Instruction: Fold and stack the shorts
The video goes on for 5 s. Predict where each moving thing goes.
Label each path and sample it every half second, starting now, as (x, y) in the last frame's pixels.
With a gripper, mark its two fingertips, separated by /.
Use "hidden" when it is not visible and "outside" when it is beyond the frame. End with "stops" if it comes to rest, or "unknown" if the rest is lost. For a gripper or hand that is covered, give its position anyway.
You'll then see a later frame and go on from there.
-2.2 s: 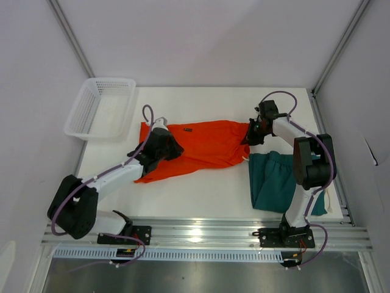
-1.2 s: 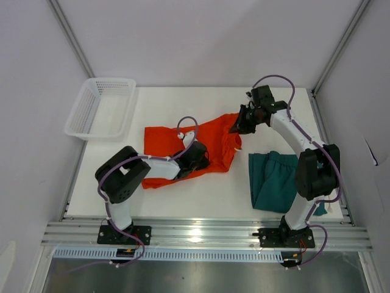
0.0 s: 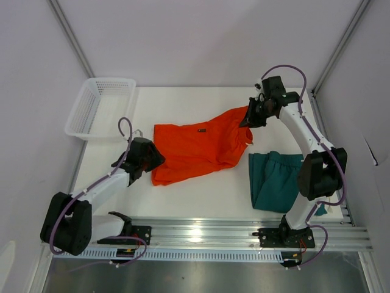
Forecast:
orange shorts: (201, 147) (207, 146) (205, 147) (202, 147) (201, 149) (201, 152) (198, 155) (196, 156) stops
robot's left gripper: (156, 162)/(163, 158) (155, 165)/(163, 160) (156, 162)/(164, 156) (165, 161)/(168, 160) (175, 164)/(176, 163) (177, 166)/(178, 165) (174, 170)/(176, 169) (164, 175)/(166, 174) (157, 173)/(160, 172) (158, 156)/(161, 155) (158, 149)/(160, 148)
robot's right gripper: (242, 127)/(242, 127) (246, 126)/(247, 126) (244, 128)/(244, 128) (227, 125)/(227, 125) (212, 130)/(212, 130) (200, 137)/(200, 138) (195, 151)/(195, 151) (183, 159)/(193, 156) (176, 150)/(187, 148) (200, 136)/(200, 136) (207, 138)/(207, 138)

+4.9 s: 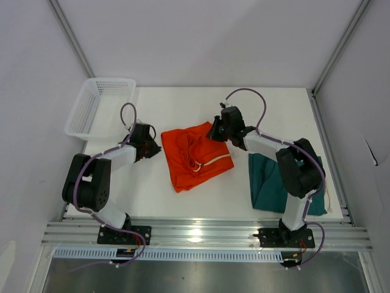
orange shorts: (196, 156) (196, 156) (195, 156) (194, 156) (194, 155) (195, 155) (194, 154) (189, 151) (177, 155) (171, 159) (172, 159)
robot's left gripper: (158, 151)/(160, 150) (160, 146)/(162, 144) (161, 143)/(163, 142) (149, 143)/(152, 141) (157, 140)/(165, 134) (171, 142)/(175, 140) (173, 144)/(175, 143) (171, 139)/(172, 138) (172, 138)/(175, 137) (172, 131)/(186, 128) (145, 152)/(161, 143)
robot's right gripper: (207, 136)/(207, 136) (196, 139)/(196, 139) (182, 140)/(182, 140) (177, 142)/(177, 142) (188, 124)/(196, 125) (211, 124)/(219, 126) (209, 125)/(216, 129) (209, 126)/(210, 127) (200, 164)/(207, 165) (202, 158)/(218, 158) (197, 144)/(209, 146)

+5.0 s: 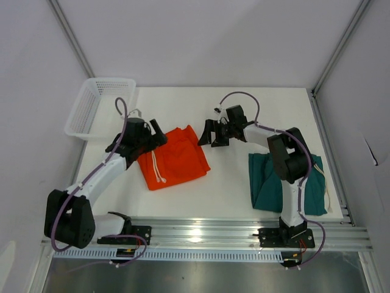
orange shorts: (172, 159) (172, 159) (172, 159) (171, 159) (171, 159) (176, 159) (196, 157) (227, 156) (262, 161) (285, 173) (287, 177)
robot's left gripper: (149, 146)/(166, 138) (133, 172)/(148, 160) (133, 175)/(145, 163) (137, 171)/(147, 161) (141, 166)/(145, 162) (150, 162)/(150, 162) (170, 158)/(170, 158) (202, 151)/(202, 151) (234, 158)/(234, 158) (257, 171)/(257, 171) (265, 169)/(265, 169)
robot's right gripper: (198, 145)/(211, 146) (189, 146)/(201, 146) (187, 149)/(194, 149) (189, 149)/(194, 149) (190, 150)/(193, 150) (195, 151)/(195, 151) (217, 149)/(217, 149) (246, 142)/(246, 142) (283, 150)/(283, 150) (308, 161)/(308, 161) (313, 168)/(313, 168)

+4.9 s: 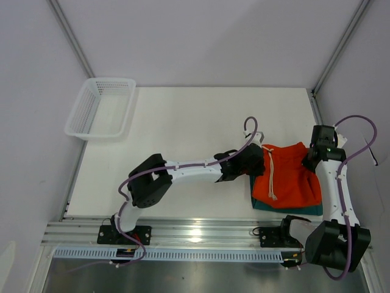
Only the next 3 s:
orange shorts: (286, 176) (290, 179) (290, 183) stops
robot's left gripper: (264, 169)/(264, 169) (267, 175)/(267, 175) (249, 177)/(264, 180) (228, 164)/(244, 166) (182, 157)/(201, 158) (150, 166)/(170, 164) (146, 171)/(167, 170)
robot's right gripper: (311, 168)/(311, 168) (320, 171)/(320, 171) (318, 164)/(333, 177) (290, 140)/(305, 152) (256, 140)/(272, 144) (216, 161)/(235, 153) (216, 161)/(235, 153)

